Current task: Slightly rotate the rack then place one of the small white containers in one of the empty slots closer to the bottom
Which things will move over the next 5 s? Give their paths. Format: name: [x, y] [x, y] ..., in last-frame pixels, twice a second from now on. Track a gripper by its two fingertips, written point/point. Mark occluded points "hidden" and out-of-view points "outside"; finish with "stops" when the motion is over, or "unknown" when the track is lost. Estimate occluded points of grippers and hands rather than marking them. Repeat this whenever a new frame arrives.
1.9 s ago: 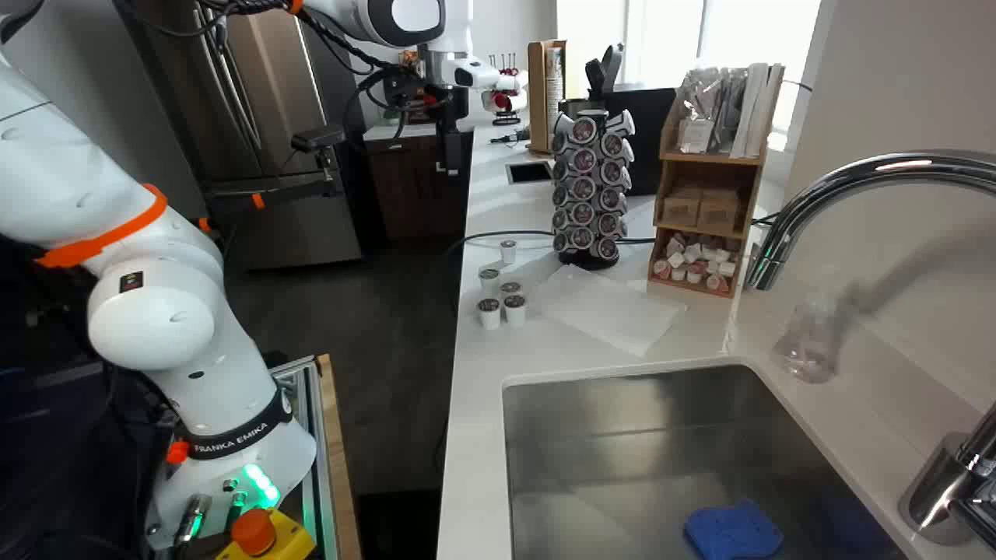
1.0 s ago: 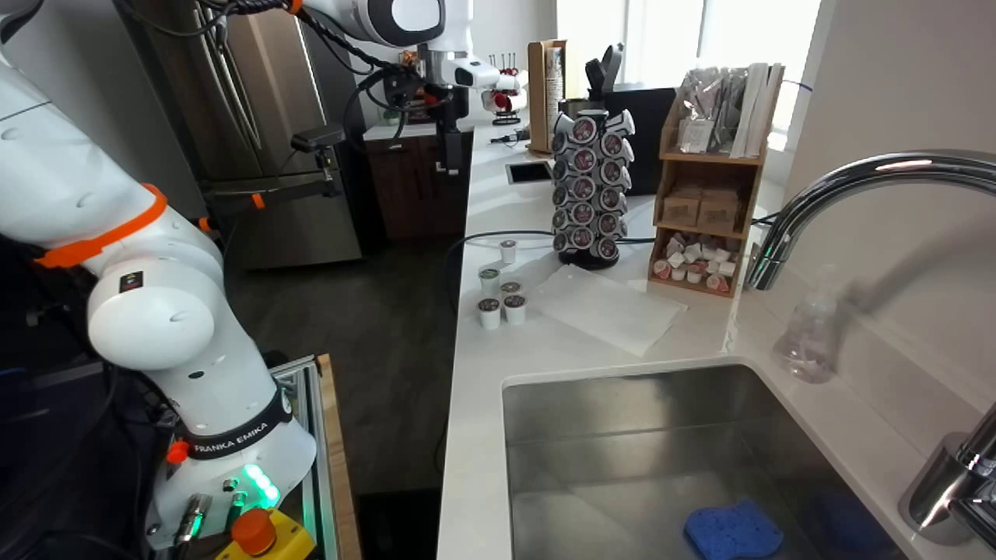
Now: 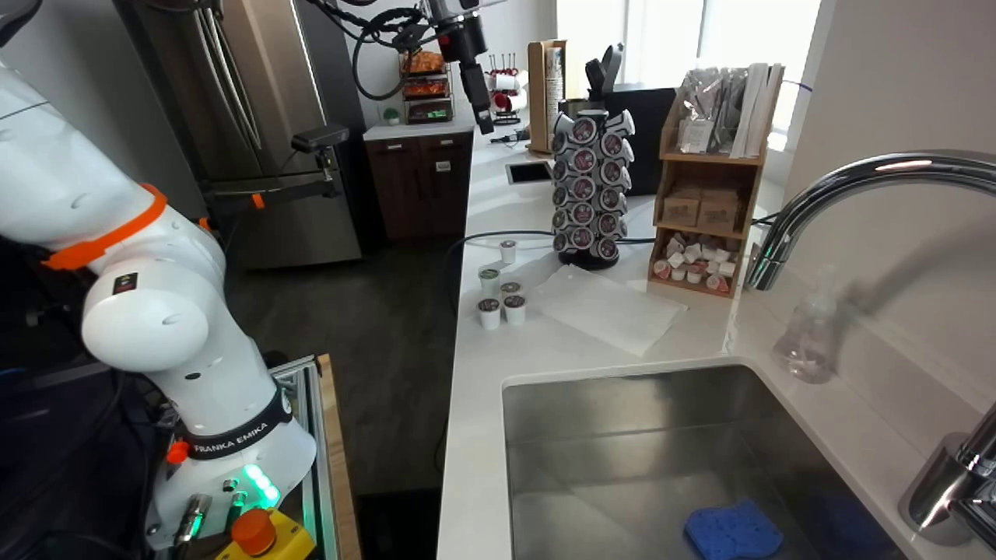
gripper: [490, 133]/[484, 125] [473, 149]/[483, 141] [507, 119]/[500, 112] [542, 80]/[522, 87] [553, 72]/[531, 79] [581, 83]/[560, 83] [578, 85]/[571, 84] [583, 90]/[583, 90] [584, 101]/[584, 101] stops

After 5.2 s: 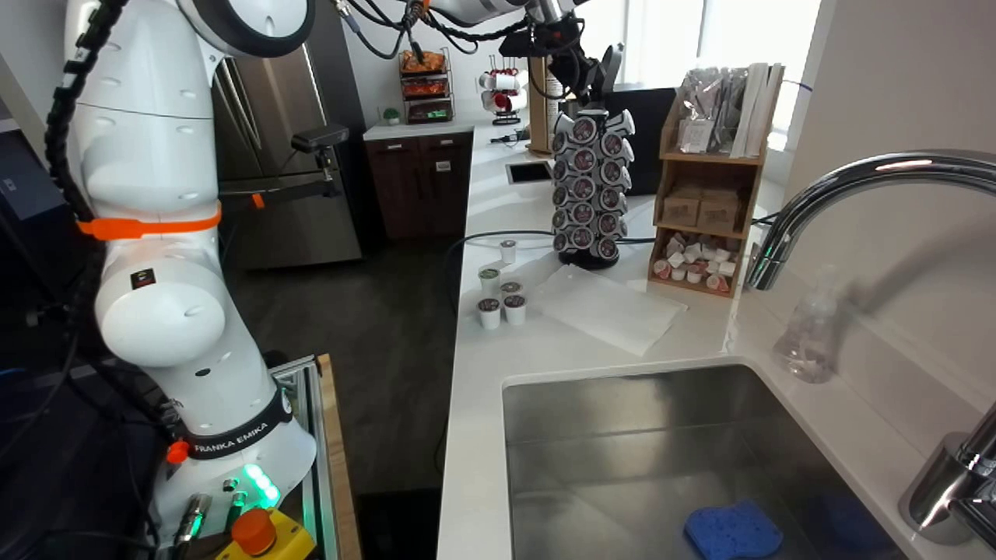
gripper: [586, 105]/[586, 105] [586, 109]/[586, 109] [587, 109]/[586, 109] [590, 109]/[589, 109] [596, 104]/[596, 104] [597, 99]/[597, 99] [594, 100]/[593, 100] [590, 106]/[589, 106] [588, 110]/[588, 110] [588, 96]/[587, 96] [570, 69]/[556, 72]

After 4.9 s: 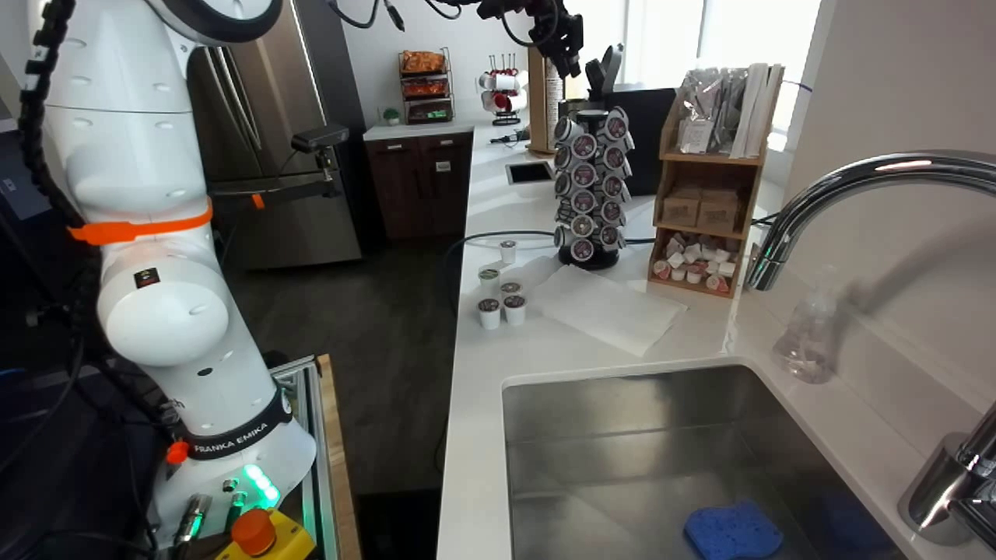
gripper: [578, 74]/[567, 76] [542, 67]/[527, 71] [523, 148]/[519, 140] [501, 250]/[500, 230] [479, 283]/[481, 261] [482, 284]/[483, 261] [485, 294]/[483, 272] [493, 305]/[489, 282] [491, 320]/[486, 298] [490, 321]/[487, 305] [487, 310]/[483, 298]

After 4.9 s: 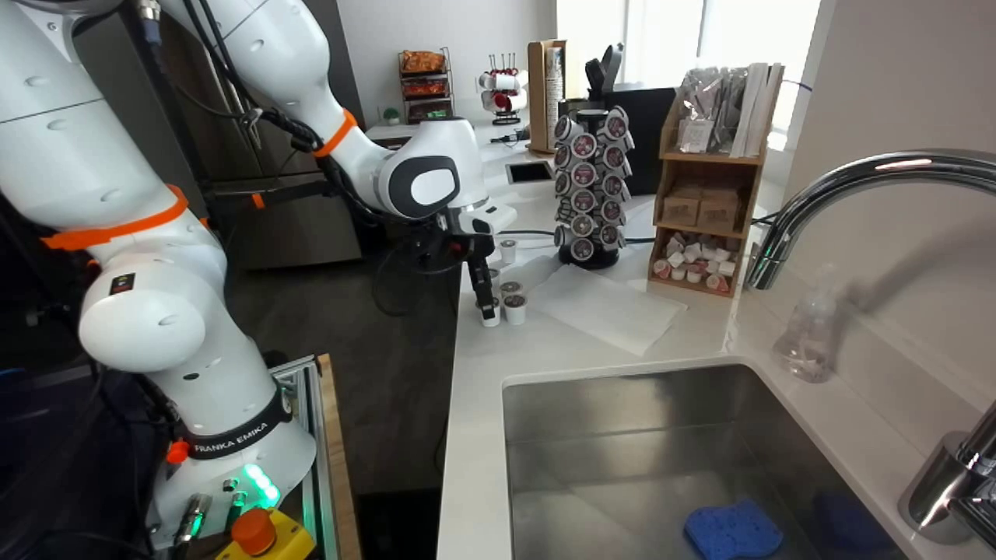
small white coffee pod: [489, 311] [477, 263] [485, 224] [514, 206] [526, 198] [537, 189] [542, 185] [543, 189] [546, 193] [551, 197] [553, 201]
gripper: [490, 317]/[487, 304] [471, 270]/[467, 260] [488, 224]/[483, 215] [527, 211]/[519, 201] [535, 210]/[526, 200] [538, 193]/[528, 186] [543, 190]/[531, 185] [544, 194]/[532, 189] [546, 198]/[534, 193] stops

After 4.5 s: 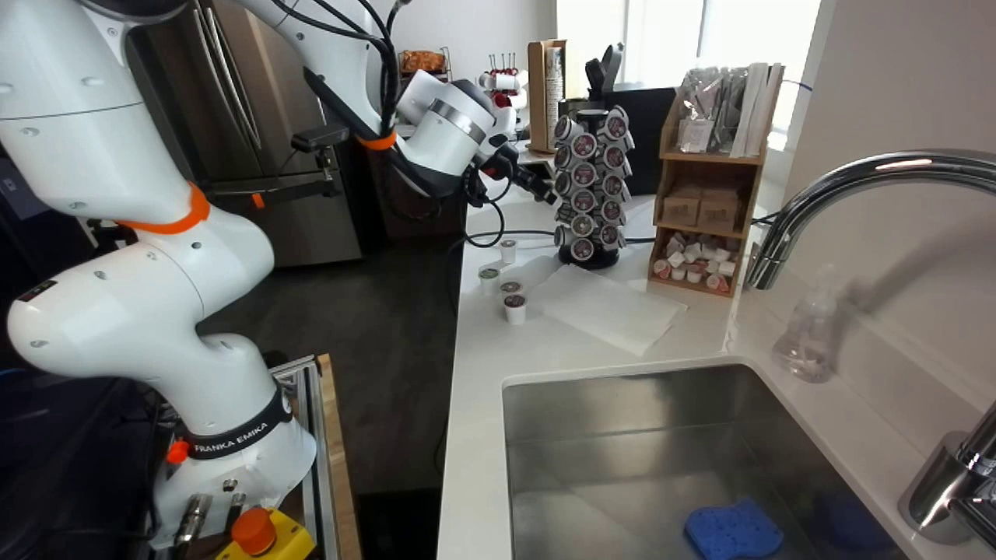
small white coffee pod: [551, 198] [553, 201] [555, 204] [557, 207] [559, 209] [561, 209] stops
gripper: [553, 202]/[541, 196] [552, 202]/[541, 197] [552, 208]/[540, 202] [558, 208]/[546, 202] [559, 213]/[547, 207] [562, 212]/[550, 206] [562, 211]/[551, 205] [570, 213]/[558, 209] [572, 214]/[560, 209] [572, 219]/[555, 213] [554, 228]/[537, 216]

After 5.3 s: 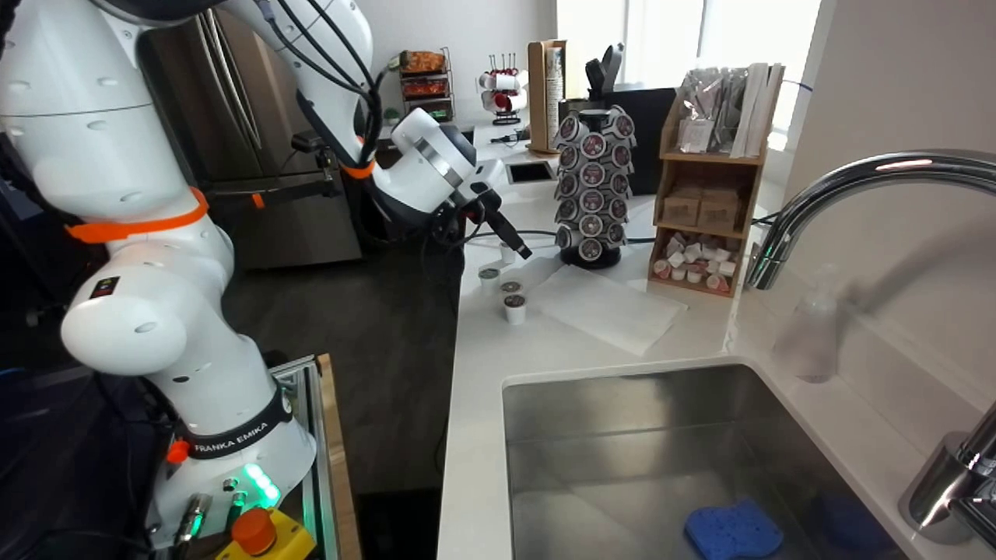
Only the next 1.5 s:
gripper: [528, 255]/[515, 241] [499, 265]/[490, 250] [471, 219]/[463, 210] [450, 164]/[447, 163]

